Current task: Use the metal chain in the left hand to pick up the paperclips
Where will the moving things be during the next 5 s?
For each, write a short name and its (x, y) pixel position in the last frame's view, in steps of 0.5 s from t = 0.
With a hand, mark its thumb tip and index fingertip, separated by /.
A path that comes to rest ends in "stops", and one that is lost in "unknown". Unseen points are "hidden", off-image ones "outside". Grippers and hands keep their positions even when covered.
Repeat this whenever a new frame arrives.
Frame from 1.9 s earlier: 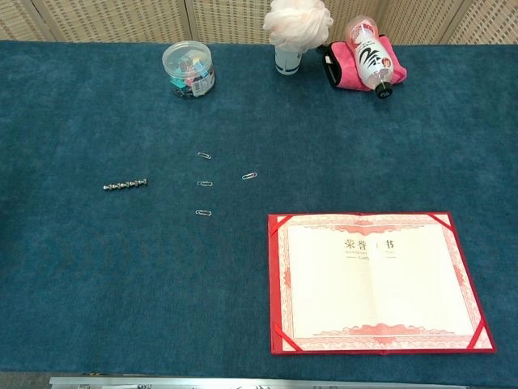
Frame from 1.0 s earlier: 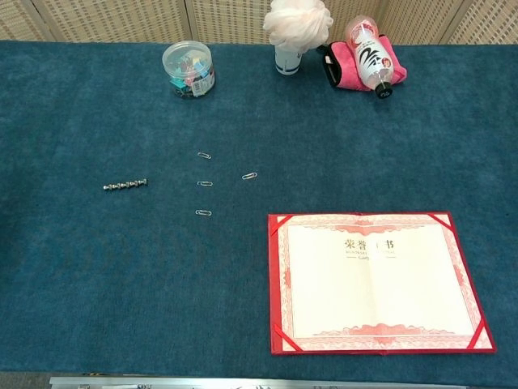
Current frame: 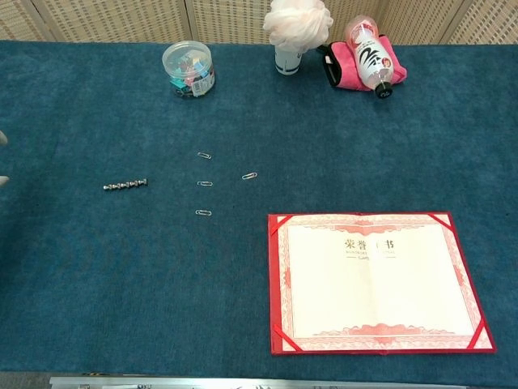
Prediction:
left robot hand: (7, 179)/(6, 143) (49, 187)/(52, 153) (80, 188)/(84, 157) (94, 189)/(96, 163) (105, 192)/(107, 171) (109, 192)/(110, 173) (114, 190)/(114, 175) (114, 190)/(114, 177) (113, 192)/(111, 180) (113, 191)/(109, 183) (112, 189)/(108, 183)

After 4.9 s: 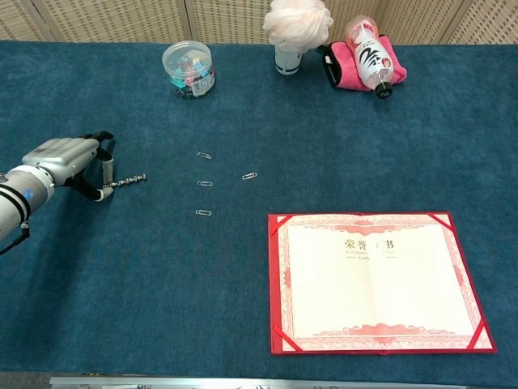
metal bead chain: (125, 182) (127, 180) (127, 180) (133, 183) (151, 189) (168, 196) (180, 203) (184, 203) (181, 189) (178, 178) (180, 170)
silver paperclip: (203, 212) (203, 212) (203, 212) (203, 212) (203, 212) (203, 212) (203, 212) (201, 207) (198, 192) (195, 182) (197, 173)
silver paperclip: (205, 183) (205, 183) (205, 183) (205, 183) (205, 183) (205, 183) (205, 183) (205, 183) (205, 183) (203, 181) (201, 169)
left robot hand: (112, 190)/(108, 184) (111, 186)/(107, 181) (111, 182)/(108, 177) (117, 184)/(114, 178) (134, 189)/(131, 183) (151, 196)/(149, 190) (165, 203)/(163, 198) (168, 203)/(166, 197) (165, 189)/(163, 184) (163, 179)/(161, 173) (167, 171)/(165, 165)

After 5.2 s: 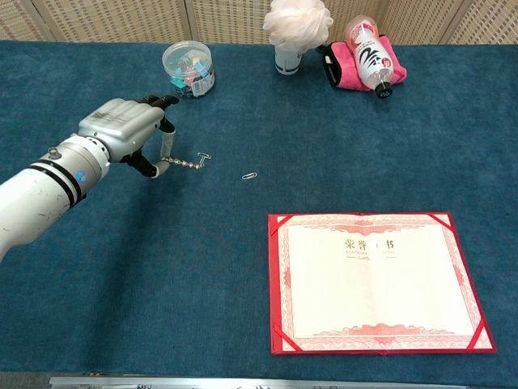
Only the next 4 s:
metal bead chain: (180, 163) (180, 152) (183, 150) (171, 143) (87, 142) (91, 177) (86, 197) (83, 203) (83, 203)
silver paperclip: (197, 166) (197, 156) (199, 154) (188, 147) (109, 145) (113, 178) (107, 196) (103, 197) (103, 197)
silver paperclip: (202, 161) (200, 152) (201, 150) (189, 142) (111, 138) (115, 173) (106, 202) stops
silver paperclip: (204, 155) (204, 155) (201, 155) (189, 148) (111, 145) (114, 179) (108, 195) (104, 195) (104, 195)
left robot hand: (168, 163)/(165, 157) (169, 152)/(166, 147) (172, 149)/(168, 144) (157, 143)/(155, 137) (70, 145)/(66, 139) (75, 179)/(71, 173) (57, 188)/(61, 173) (19, 173)/(28, 148) outside

